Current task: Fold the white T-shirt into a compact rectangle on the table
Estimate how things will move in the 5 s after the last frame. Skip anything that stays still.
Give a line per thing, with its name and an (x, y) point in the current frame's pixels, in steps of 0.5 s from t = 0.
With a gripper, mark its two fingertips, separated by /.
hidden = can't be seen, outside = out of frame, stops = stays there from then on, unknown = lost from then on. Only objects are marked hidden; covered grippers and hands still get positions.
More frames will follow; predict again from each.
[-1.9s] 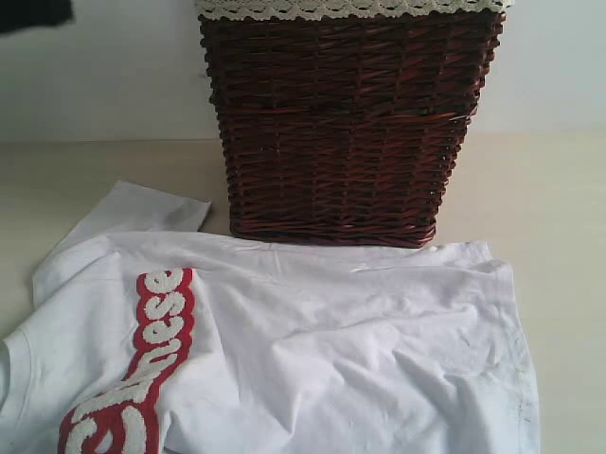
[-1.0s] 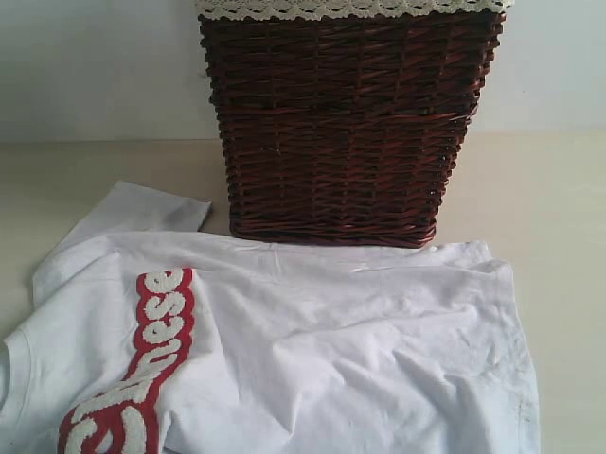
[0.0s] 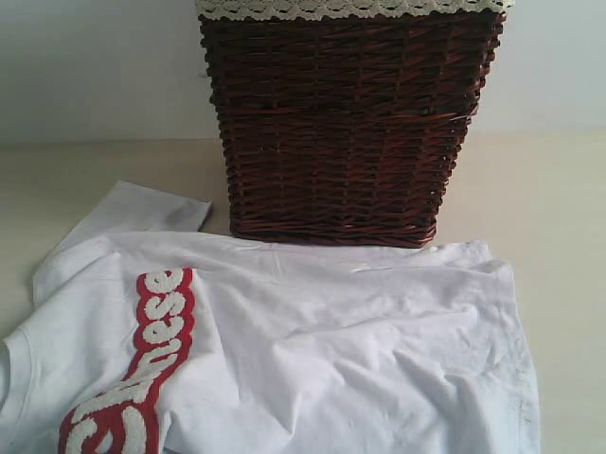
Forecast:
white T-shirt with red lettering: (273, 342) (273, 342) (273, 342) (272, 342) (272, 342) (273, 342) (275, 342) (283, 344) (294, 346) stops
robot's right gripper: outside (595, 302)/(604, 296) (509, 291)/(512, 290) (509, 365)/(510, 364) (493, 359)/(493, 358) (500, 235)/(500, 235) outside outside outside (466, 350)/(467, 350) (460, 290)/(460, 289)

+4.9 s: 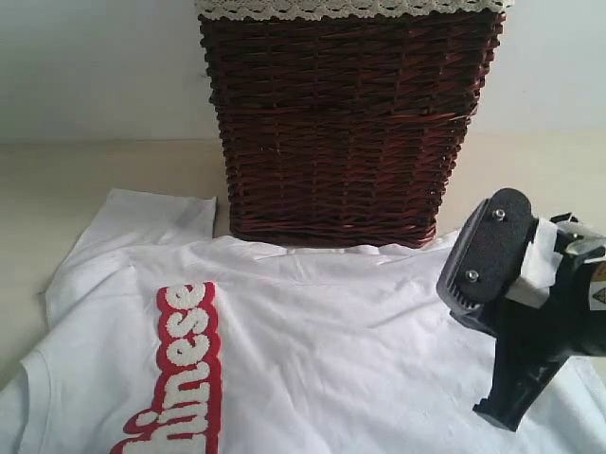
robot's left gripper: outside outside outside outside outside outside (135, 324)/(135, 324) outside (240, 450)/(241, 451) (253, 402)/(254, 402) (275, 274)/(276, 274)
robot's right gripper: (459, 313)/(459, 312) (505, 50)/(505, 50) outside outside stops

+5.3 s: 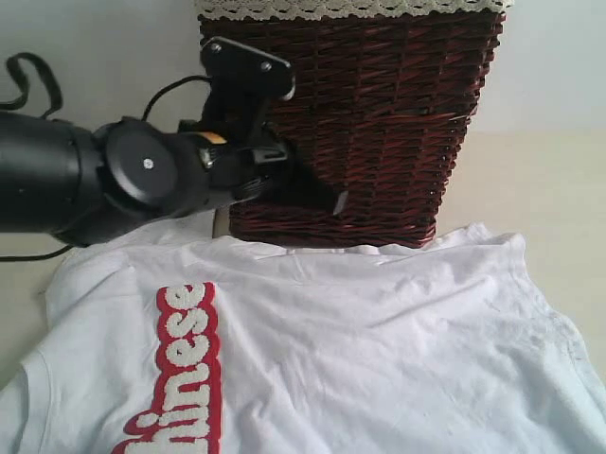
white T-shirt with red lettering: (294, 346) (294, 346) (294, 346) (294, 346) (294, 346) (294, 346) (295, 345) (302, 339) (308, 335) stops
dark brown wicker basket: (345, 119) (347, 115) (354, 105) (347, 106) stops
robot's left gripper: (317, 156)/(318, 157) (370, 136)/(371, 136) (349, 112)/(350, 113) (337, 72)/(337, 72) (256, 266)/(257, 266) (225, 273)/(226, 273) (270, 252)/(271, 252) (285, 252)/(286, 252) (294, 235)/(295, 235) (298, 131)/(299, 132) (210, 201)/(210, 202)

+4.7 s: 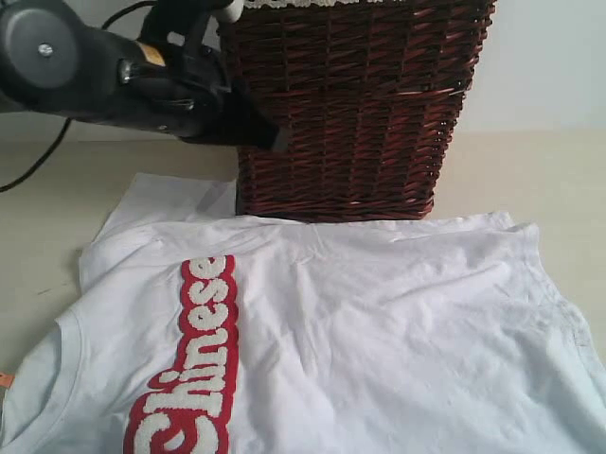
robot's left gripper: (271, 120)/(271, 120) (145, 291)/(145, 291) (110, 445)/(118, 451) outside outside outside outside outside outside (77, 330)/(78, 330) (173, 272)/(173, 272)

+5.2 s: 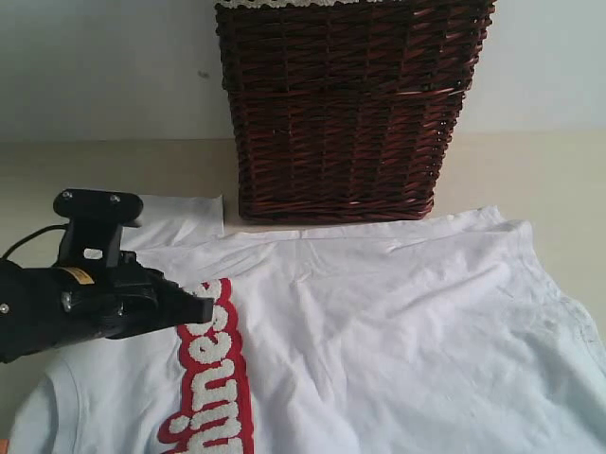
robot's left gripper: (179, 294)/(179, 294) (179, 301)/(180, 301) (179, 301)/(180, 301) (179, 301)/(180, 301) (179, 314)/(179, 314) (178, 292)/(178, 292) (201, 293)/(201, 293) (188, 267)/(189, 267) (176, 243)/(194, 249) (177, 279)/(193, 286) (178, 285)/(195, 291)
robot's right gripper: outside outside outside (501, 406)/(500, 405) (427, 382)/(427, 381) (438, 394)/(438, 393) (442, 397)/(442, 396) (429, 430)/(429, 429) outside outside outside

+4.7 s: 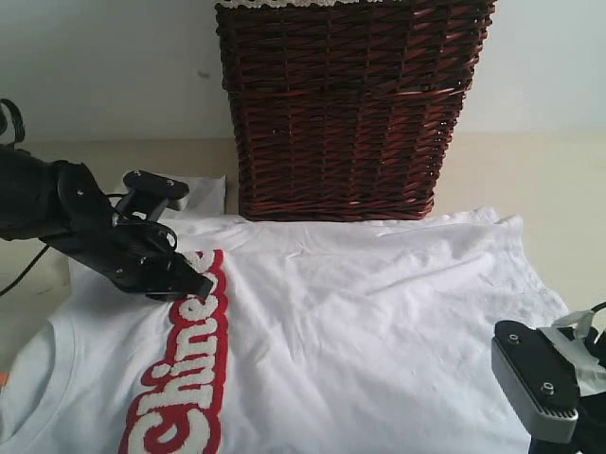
robot's left gripper: (177, 288)/(194, 294) (178, 284)/(195, 291) (179, 282)/(195, 288) (179, 278)/(196, 285) (175, 235)/(192, 242) (217, 360)/(230, 380) outside outside (222, 353)/(223, 354) outside outside
robot's right gripper: outside outside outside outside outside (455, 365)/(457, 322) (492, 369)/(492, 369) (510, 279)/(511, 278) outside outside outside

